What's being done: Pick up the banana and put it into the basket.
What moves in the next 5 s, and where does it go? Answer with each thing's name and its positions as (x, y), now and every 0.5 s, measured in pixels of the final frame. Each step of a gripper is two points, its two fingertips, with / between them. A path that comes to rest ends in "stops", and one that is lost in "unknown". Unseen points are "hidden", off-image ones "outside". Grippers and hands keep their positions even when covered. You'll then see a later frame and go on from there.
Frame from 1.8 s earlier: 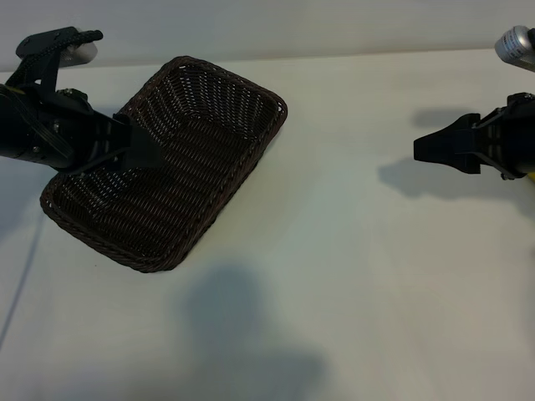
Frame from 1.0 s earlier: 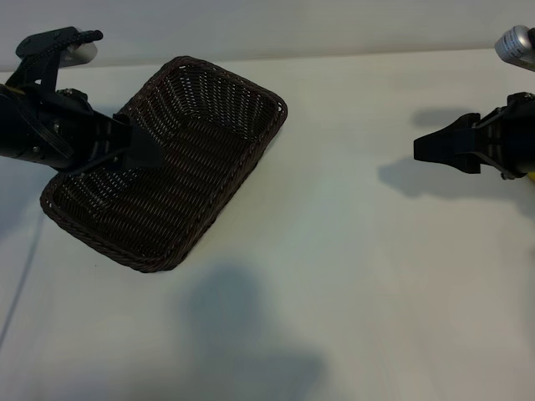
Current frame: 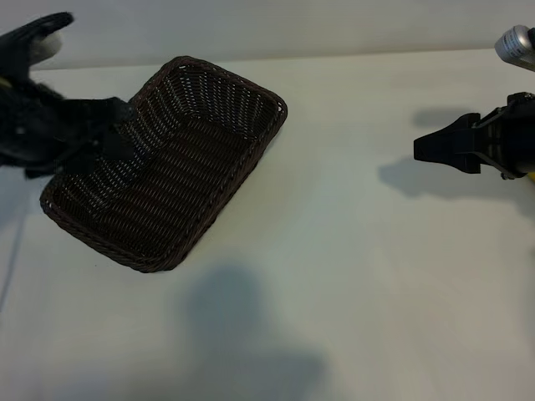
dark brown wicker basket: (165, 165) (165, 165) (165, 165) (165, 164) (166, 162) (174, 155) (199, 146) (232, 149) (266, 169) (284, 179) (284, 181)
robot's left gripper: (94, 161)/(131, 150) (26, 213)/(67, 185) (37, 258)/(75, 226) (74, 254)/(105, 221) (103, 260)/(131, 231) (114, 251)/(126, 237) (112, 210)/(121, 203) (130, 164)/(141, 162) (166, 179)/(175, 177) (188, 191)/(197, 189) (176, 188)/(203, 184)

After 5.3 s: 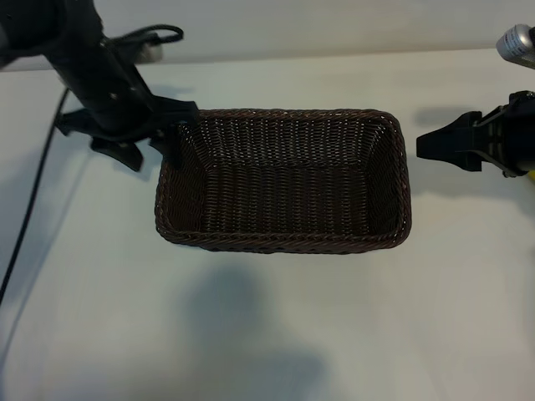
robot's left gripper: (142, 164)/(179, 162) (65, 136)/(107, 143) outside outside outside outside outside outside stops
robot's right gripper: (424, 148)/(453, 149) (425, 151)/(454, 151) (425, 151)/(454, 151) (425, 152)/(454, 152) (425, 152)/(454, 152) (425, 152)/(454, 152) (424, 153)/(453, 153) (451, 152)/(484, 151) outside outside outside

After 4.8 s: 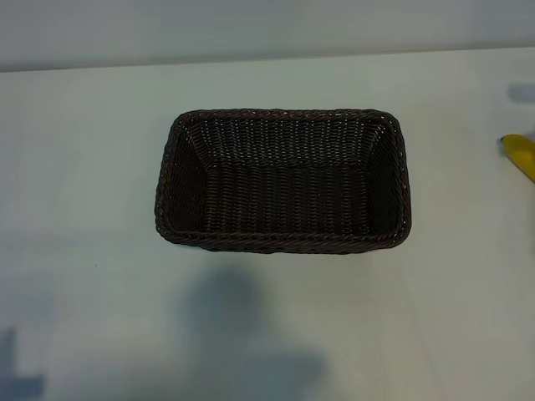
yellow banana: (532, 165) (532, 165) (532, 165) (533, 154) (506, 109) (409, 139) (322, 163) (300, 176) (292, 177) (286, 190) (286, 190)
robot's right gripper: outside outside outside outside (533, 140)/outside (415, 155)/(435, 136) (327, 170)/(332, 142) (314, 189)/(319, 163) (308, 186)/(315, 155) (310, 169)/(327, 134) (365, 96)/(398, 81)

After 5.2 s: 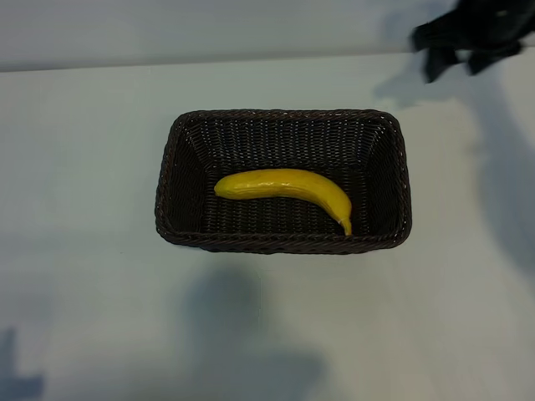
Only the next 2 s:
robot's right gripper: (428, 77)/(465, 71) (508, 82)/outside outside outside outside

